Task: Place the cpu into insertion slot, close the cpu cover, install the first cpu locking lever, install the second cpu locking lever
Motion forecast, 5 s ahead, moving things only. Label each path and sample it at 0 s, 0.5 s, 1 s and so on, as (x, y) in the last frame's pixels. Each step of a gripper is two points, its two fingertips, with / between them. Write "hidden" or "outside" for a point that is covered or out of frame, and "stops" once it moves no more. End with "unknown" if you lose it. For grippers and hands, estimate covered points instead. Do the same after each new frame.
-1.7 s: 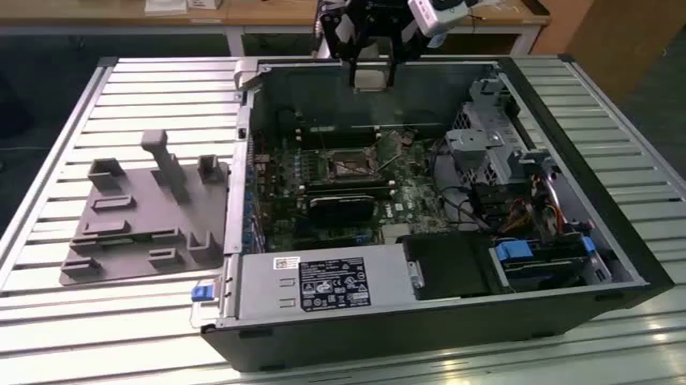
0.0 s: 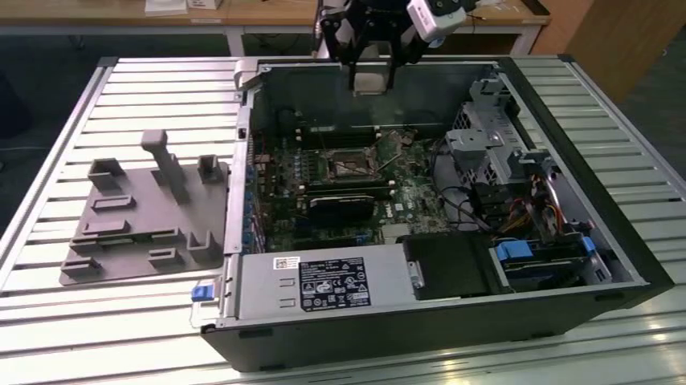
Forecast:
silver CPU chip: (370, 82) (369, 87) (368, 92) (367, 97) (366, 102) (365, 106) (364, 110) (364, 112) (364, 115) (364, 118) (364, 121)
gripper: (384, 95)/(353, 94) (383, 99)/(353, 99) (382, 103)/(352, 103) (380, 107)/(351, 107) (379, 111)/(350, 111) (378, 116)/(349, 116) (378, 119)/(349, 118) (379, 122)/(350, 119) (379, 125)/(351, 121) (380, 128)/(352, 123) (380, 132)/(353, 124)

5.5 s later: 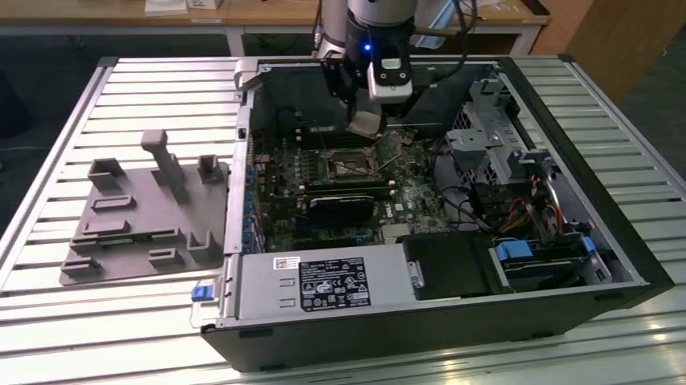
silver CPU chip: (364, 123) (363, 126) (362, 128) (361, 130) (361, 133) (361, 135) (361, 138) (361, 141) (362, 144) stops
gripper: (380, 135)/(354, 126) (379, 138)/(354, 128) (378, 140)/(354, 129) (377, 144)/(354, 131) (376, 147)/(354, 133) (375, 150)/(355, 135) (375, 153)/(356, 138) (374, 156)/(357, 140) (373, 160)/(359, 142) (373, 162)/(360, 144) (372, 165)/(361, 146)

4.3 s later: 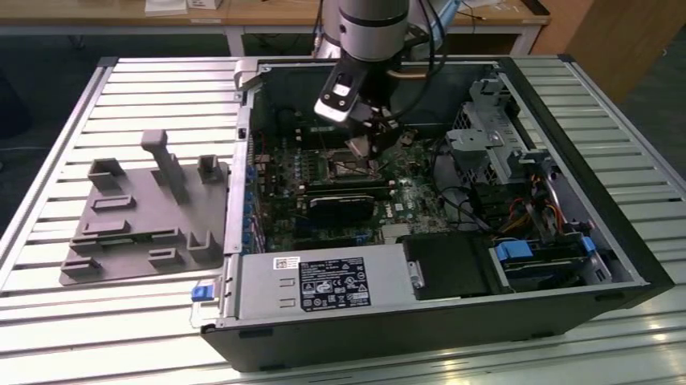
silver CPU chip: (362, 145) (362, 147) (362, 148) (361, 150) (361, 151) (359, 151) (357, 151) (356, 152) (354, 153) stops
gripper: (373, 161)/(360, 143) (372, 164)/(361, 145) (371, 167)/(362, 147) (369, 168)/(362, 148) (366, 169)/(361, 149) (363, 169)/(358, 149) (362, 167)/(358, 147) (362, 168)/(357, 149) (359, 170)/(356, 150) stops

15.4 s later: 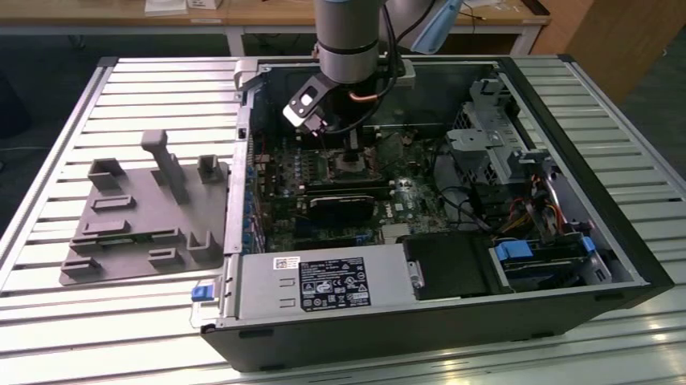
gripper: (351, 164)/(351, 163) (351, 163)/(351, 163) (352, 161)/(352, 161) (352, 158)/(352, 158) (353, 153)/(353, 153) (353, 152)/(353, 152) (353, 152)/(353, 152) (353, 152)/(353, 152) (353, 150)/(353, 150) (353, 146)/(353, 146) (354, 144)/(354, 144)

